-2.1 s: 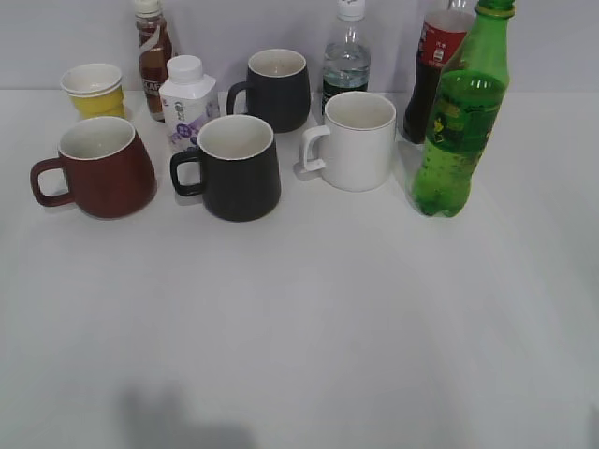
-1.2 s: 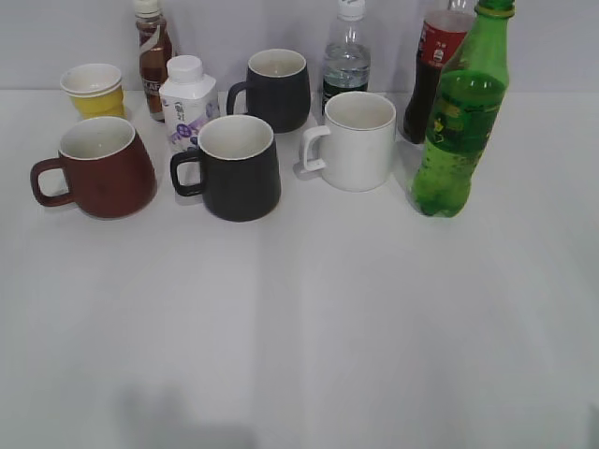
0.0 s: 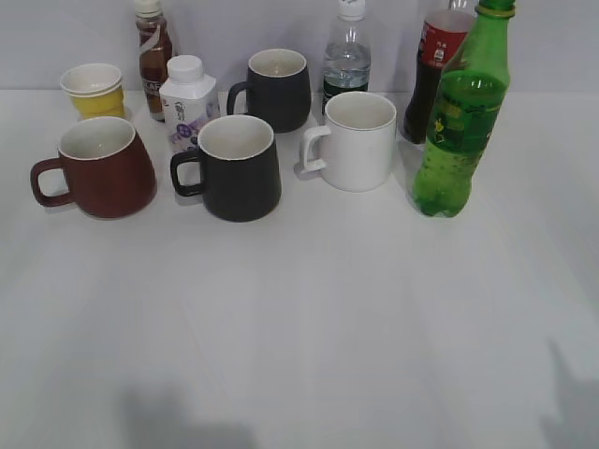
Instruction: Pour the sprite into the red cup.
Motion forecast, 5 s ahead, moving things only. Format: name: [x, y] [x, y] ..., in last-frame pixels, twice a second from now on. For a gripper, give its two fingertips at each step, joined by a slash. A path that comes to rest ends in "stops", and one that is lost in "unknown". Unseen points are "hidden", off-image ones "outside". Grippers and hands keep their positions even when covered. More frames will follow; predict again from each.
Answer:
red mug: [103, 167] [103, 167] [103, 167] [104, 167] [107, 164] [110, 161] [96, 157] [71, 155] [66, 176] [88, 197] [129, 210]
green Sprite bottle: [462, 114] [462, 114] [462, 114] [462, 114] [462, 114] [462, 114] [462, 114] [463, 114] [463, 113] [465, 103] [477, 70]
robot's left gripper: outside outside outside [11, 195]/[33, 195] [43, 173]/[63, 174] [65, 155]/[77, 156] [52, 151]/[59, 151] outside/[5, 141] [9, 135]/[17, 138] [38, 147]/[46, 151] [83, 160]/[91, 164]
robot's right gripper: outside outside outside outside outside outside outside [505, 140]/[565, 122] [435, 151]/[480, 135] [419, 133]/[457, 119] [429, 111]/[461, 97]

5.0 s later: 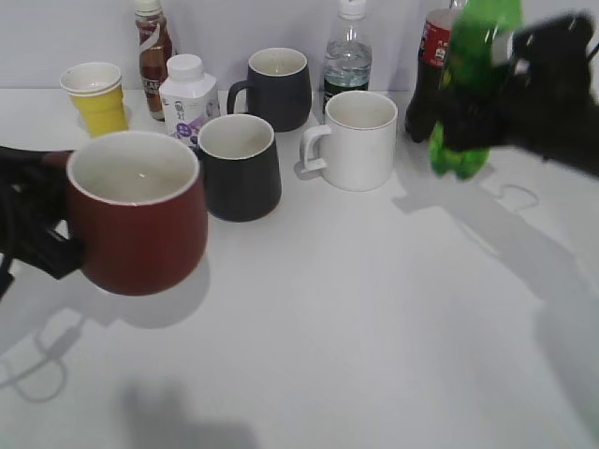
red mug: [132, 211] [195, 207] [275, 248] [287, 236] [300, 236] [302, 244] [302, 239] [301, 240] [304, 235] [306, 231] [313, 229]
green Sprite bottle: [478, 67] [465, 3] [433, 11] [427, 36] [416, 57] [397, 69] [396, 74] [399, 84] [400, 86] stops
robot's left gripper: [88, 161]/[95, 165] [162, 156]/[168, 160] [245, 188]/[250, 193] [248, 193]/[253, 198] [270, 181]/[275, 186] [274, 187]/[279, 192] [271, 180]/[276, 186] [272, 180]/[276, 185] [275, 172]/[280, 177] [275, 172]/[280, 177] [288, 176]/[293, 182]
robot's right gripper: [432, 100]/[464, 86] outside [400, 48]/[417, 1] [400, 97]/[405, 48] [403, 105]/[403, 55] [384, 107]/[382, 57] [394, 103]/[390, 54] [400, 101]/[393, 54] stops

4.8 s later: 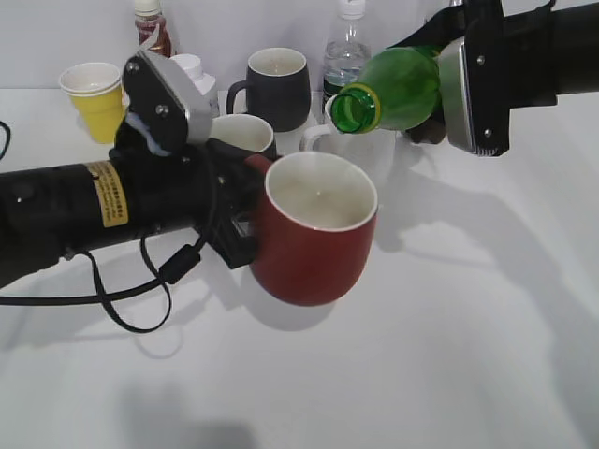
red mug: [311, 226] [319, 235] [323, 237] [323, 239] [322, 248] [322, 249] [321, 250] [321, 251] [322, 245] [313, 214] [248, 146]
green Sprite bottle: [402, 87] [404, 91] [407, 96] [409, 97] [409, 95] [410, 93] [409, 90] [409, 86] [402, 79] [398, 54] [406, 24]
robot's left gripper: [281, 167]/[286, 172] [295, 182]/[299, 188] [293, 175]/[298, 180] [295, 177]/[299, 183] [295, 184]/[299, 190] [294, 185]/[299, 190] [294, 185]/[299, 190] [294, 185]/[299, 191] [294, 186]/[298, 192] [292, 163]/[297, 168] [214, 77]/[220, 81]
robot's right gripper: [403, 100]/[395, 53] [405, 99]/[395, 53] [407, 98]/[394, 54] [409, 96]/[395, 52] [408, 90]/[395, 47] [408, 89]/[394, 45] [407, 80]/[393, 36] [406, 79]/[393, 35] [406, 78]/[393, 34] [390, 88]/[388, 38] [372, 57]/[392, 16]

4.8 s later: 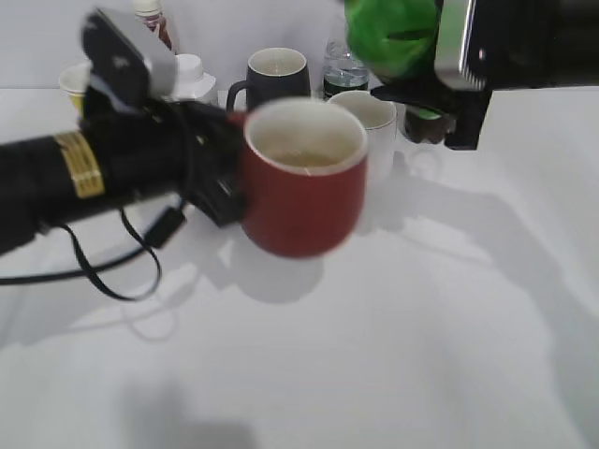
red mug: [299, 176] [173, 100] [103, 99] [99, 129] [107, 143] [114, 150] [115, 153] [116, 155] [118, 156] stops
green Sprite bottle: [397, 26] [419, 20] [444, 21] [475, 52] [482, 65] [481, 71] [477, 76] [470, 83] [467, 90] [466, 97] [465, 103]
robot's left gripper: [263, 119]/[269, 124] [129, 55]/[135, 58] [38, 69]/[45, 71] [53, 109]/[59, 110] [69, 130]/[75, 131] [75, 134]/[81, 135] [77, 133]/[89, 135] [72, 138]/[91, 143] [65, 144]/[89, 149] [55, 157]/[82, 163] [46, 166]/[74, 172]
robot's right gripper: [379, 88]/[387, 39] [381, 29]/[411, 7] [420, 11]/[455, 3] [442, 58]/[479, 53] [444, 81]/[480, 76] [444, 78]/[480, 73] [444, 78]/[480, 73] [433, 96]/[467, 90] [428, 114]/[462, 108] [423, 120]/[471, 110] [428, 132]/[480, 123]

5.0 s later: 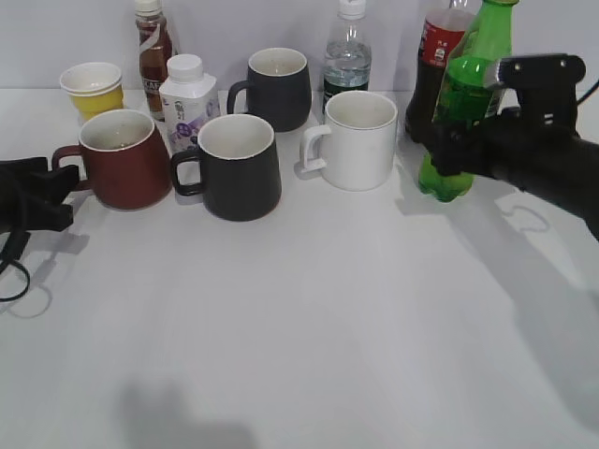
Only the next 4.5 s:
robot's left gripper: [46, 166]/[74, 172] [24, 201]/[53, 203] outside/[23, 226] outside outside stops
robot's right gripper: [428, 132]/[480, 123] [449, 166]/[502, 157] [497, 200]/[553, 194] [595, 269]/outside outside outside stops

